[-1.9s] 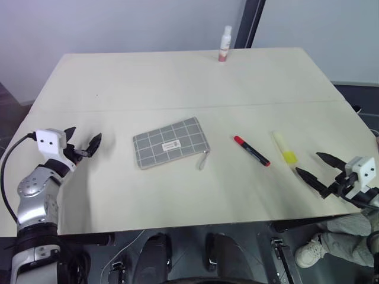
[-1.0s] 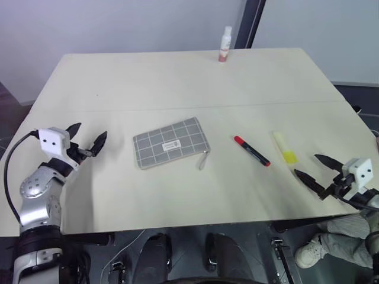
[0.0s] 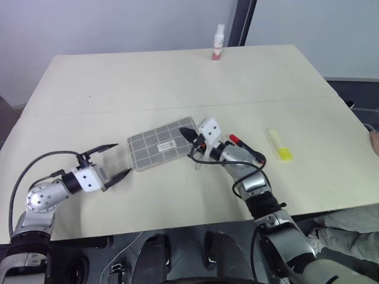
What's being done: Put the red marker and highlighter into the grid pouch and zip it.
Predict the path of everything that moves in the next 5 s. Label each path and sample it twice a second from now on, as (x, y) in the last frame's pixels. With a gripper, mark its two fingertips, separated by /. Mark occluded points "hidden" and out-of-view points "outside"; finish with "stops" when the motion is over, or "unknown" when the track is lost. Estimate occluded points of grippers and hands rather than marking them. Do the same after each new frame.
gray grid pouch: (164, 143) (165, 143) (162, 139) (160, 137) (164, 125) (168, 126) (171, 126) (175, 126) (179, 125) (181, 125) (168, 117)
left gripper: (118, 144)/(132, 169) (130, 138)/(136, 167) (143, 147)/(140, 156) (137, 148)/(136, 155) (140, 135)/(140, 143) (143, 135)/(144, 142) (147, 135)/(147, 142) (153, 136)/(153, 142) (160, 135)/(160, 141) (163, 134)/(163, 141) (148, 125)/(149, 131)
right gripper: (179, 130)/(181, 128) (189, 138)/(191, 136) (188, 138)/(191, 137) (189, 140)/(207, 122) (194, 143)/(211, 128) (185, 140)/(196, 131) (176, 138)/(182, 133) (163, 142)/(165, 139) (161, 148)/(166, 140) (172, 154)/(181, 135) (217, 124)/(237, 107)

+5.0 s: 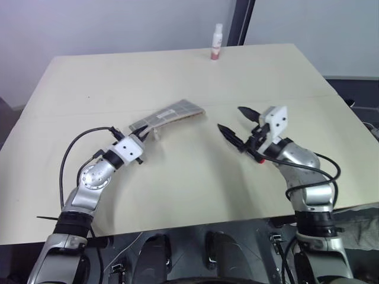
gray grid pouch: (168, 117) (169, 117) (171, 119) (174, 120) (176, 121) (178, 120) (181, 119) (184, 120) (185, 120) (182, 123) (185, 121)
yellow highlighter: (278, 143) (278, 143) (278, 143) (278, 143) (274, 145) (238, 131) (220, 129) (213, 128) (211, 131) (220, 131) (216, 134)
left gripper: (148, 125)/(149, 131) (149, 126)/(150, 132) (151, 127)/(152, 133) (153, 128)/(154, 134) (155, 129)/(157, 135) (159, 128)/(160, 134) (163, 126)/(164, 132) stops
right gripper: (217, 124)/(237, 107) (243, 128)/(264, 113) (253, 130)/(275, 118) (264, 133)/(286, 122) (269, 147)/(281, 142) (237, 139)/(247, 131) (221, 138)/(229, 128) (214, 138)/(221, 128) (214, 140)/(220, 130) (222, 139)/(227, 129) (219, 143)/(224, 132)

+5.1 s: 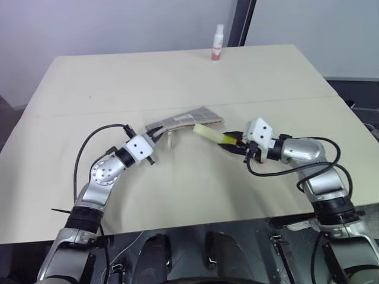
gray grid pouch: (185, 121) (188, 121) (190, 125) (193, 125) (193, 125) (187, 126) (185, 128) (187, 129) (190, 130) (194, 130) (198, 131)
red and black marker: (246, 149) (246, 149) (246, 149) (246, 149) (247, 149) (246, 149) (242, 149) (225, 150) (216, 143) (206, 137) (195, 131)
yellow highlighter: (215, 135) (219, 134) (221, 135) (210, 132) (195, 128) (182, 127) hidden hidden hidden hidden (198, 126)
left gripper: (163, 126)/(163, 133) (165, 128)/(166, 134) (170, 129)/(170, 136) (172, 129)/(172, 136) (166, 129)/(168, 134) (159, 130)/(161, 135) (161, 134)/(163, 139) (164, 134)/(164, 139) (167, 135)/(168, 140) (172, 136)/(172, 141) (176, 137)/(177, 142)
right gripper: (218, 144)/(223, 133) (221, 144)/(227, 133) (224, 143)/(228, 132) (216, 143)/(221, 129) (208, 151)/(215, 126) (233, 157)/(250, 139) (243, 159)/(254, 150) (230, 159)/(236, 151) (223, 153)/(229, 141) (215, 149)/(223, 130) (207, 145)/(217, 120)

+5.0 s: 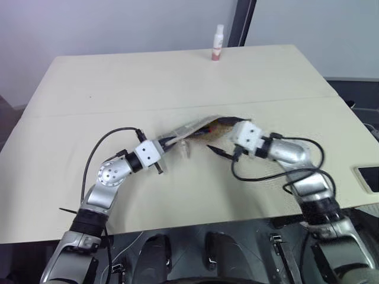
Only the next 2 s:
gray grid pouch: (198, 131) (209, 133) (212, 134) (209, 133) (202, 133)
left gripper: (176, 137)/(177, 142) (188, 135)/(188, 141) (191, 135)/(191, 140) (187, 135)/(187, 140) (179, 135)/(179, 140)
right gripper: (207, 145)/(217, 120) (193, 165)/(206, 150) (187, 152)/(196, 145) (209, 145)/(213, 143) (245, 143)/(248, 140)

